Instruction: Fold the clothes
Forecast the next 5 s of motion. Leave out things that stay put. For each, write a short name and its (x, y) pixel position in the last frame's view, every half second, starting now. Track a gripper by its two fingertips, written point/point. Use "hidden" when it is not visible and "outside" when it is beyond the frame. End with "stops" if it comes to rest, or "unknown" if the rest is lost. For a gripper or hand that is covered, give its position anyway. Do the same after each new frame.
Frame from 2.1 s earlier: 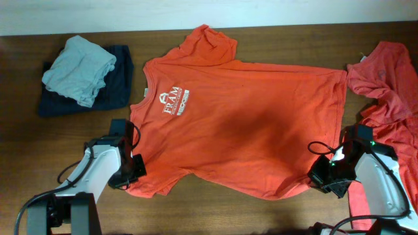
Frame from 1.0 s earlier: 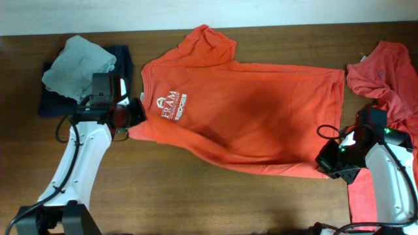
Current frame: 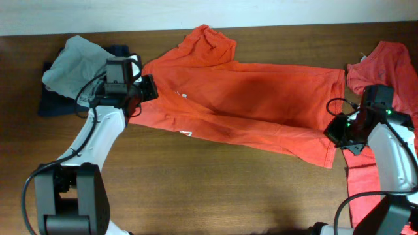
robot's left gripper: (150, 84)/(150, 84) (154, 86)/(154, 86) (152, 80)/(152, 80) (152, 82)/(155, 81) (140, 66)/(159, 61) (134, 83)/(134, 83) (137, 109)/(137, 109) (133, 115)/(133, 115) (130, 102)/(130, 102) (140, 105)/(140, 105) (145, 119)/(145, 119)
robot's right gripper: (330, 136)/(330, 136) (336, 125)/(336, 126) (333, 122)/(333, 123) (331, 117)/(333, 118) (324, 104)/(342, 113) (288, 91)/(288, 91) (228, 103)/(228, 102) (227, 111)/(228, 111) (291, 125)/(292, 125) (311, 154)/(311, 154) (312, 154)/(312, 154)

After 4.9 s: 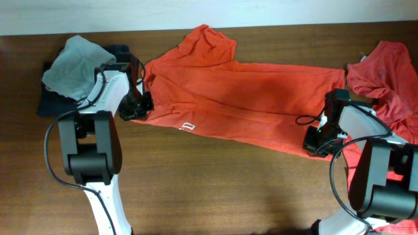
robot's left gripper: (145, 119)/(145, 119) (137, 136)/(137, 136) (140, 142)/(140, 142) (134, 115)/(148, 113) (133, 118)/(149, 117) (140, 129)/(143, 129) (139, 142)/(142, 141) (145, 144)/(148, 144) (141, 115)/(149, 114) (127, 72)/(157, 66) (111, 65)/(141, 58)
robot's right gripper: (311, 154)/(311, 154) (315, 157)/(315, 157) (324, 162)/(325, 162) (321, 149)/(322, 149) (320, 148)/(321, 149) (320, 147)/(322, 148) (321, 147)/(324, 149) (334, 151)/(338, 153) (318, 137)/(324, 139) (232, 108)/(232, 108) (179, 122)/(182, 117)

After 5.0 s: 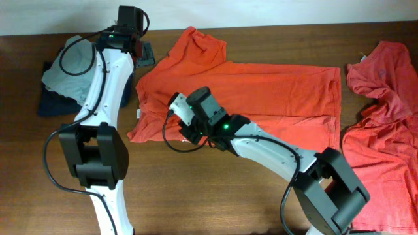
robot's right gripper: (179, 122)/(182, 117) (179, 122)/(181, 118) (180, 126)/(182, 122) (178, 130)/(183, 121) (179, 122)/(180, 119) (179, 115)/(179, 115) (195, 97)/(195, 96) (198, 81)/(205, 74) (195, 86)/(196, 85) (175, 111)/(175, 111) (171, 114)/(179, 108)

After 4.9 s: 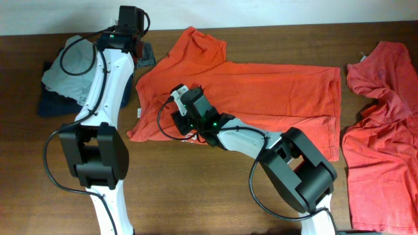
robot's left gripper: (111, 65)/(141, 58) (111, 65)/(141, 58) (111, 64)/(141, 57) (142, 89)/(144, 89) (160, 113)/(175, 112) (164, 108)/(181, 106) (167, 107)/(176, 106) (167, 109)/(177, 108) (169, 110)/(174, 110) (170, 93)/(170, 93) (161, 74)/(176, 72)
robot's right gripper: (171, 115)/(180, 109) (165, 111)/(175, 105) (232, 77)/(262, 74) (316, 80)/(348, 92) (323, 80)/(354, 93) stops

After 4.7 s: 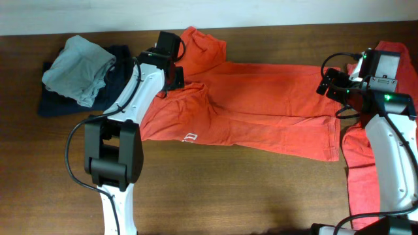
robot's left gripper: (169, 84)/(169, 84) (160, 76)/(178, 74) (155, 81)/(155, 81) (164, 106)/(164, 106) (167, 95)/(167, 95) (170, 74)/(171, 74) (128, 43)/(157, 35) (122, 45)/(153, 37) stops
robot's right gripper: (323, 80)/(354, 93) (323, 80)/(354, 93) (323, 80)/(354, 93) (323, 80)/(354, 93) (323, 80)/(354, 93) (323, 80)/(354, 93) (323, 80)/(354, 93) (284, 88)/(294, 88) (226, 128)/(227, 128) (225, 125)/(225, 124) (234, 113)/(234, 113)

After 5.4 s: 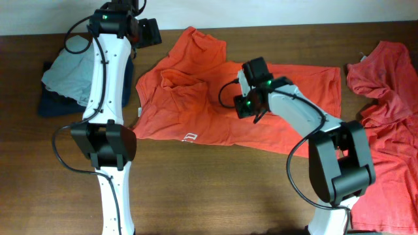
robot's right gripper: (241, 109)/(242, 109) (242, 112)/(246, 109) (235, 118)/(239, 114) (229, 121)/(238, 110) (232, 117)/(235, 114) (236, 112)/(236, 112) (234, 97)/(235, 95) (239, 85)/(255, 74) (297, 61)/(323, 59) (333, 61)/(357, 66) (324, 66)/(345, 71)

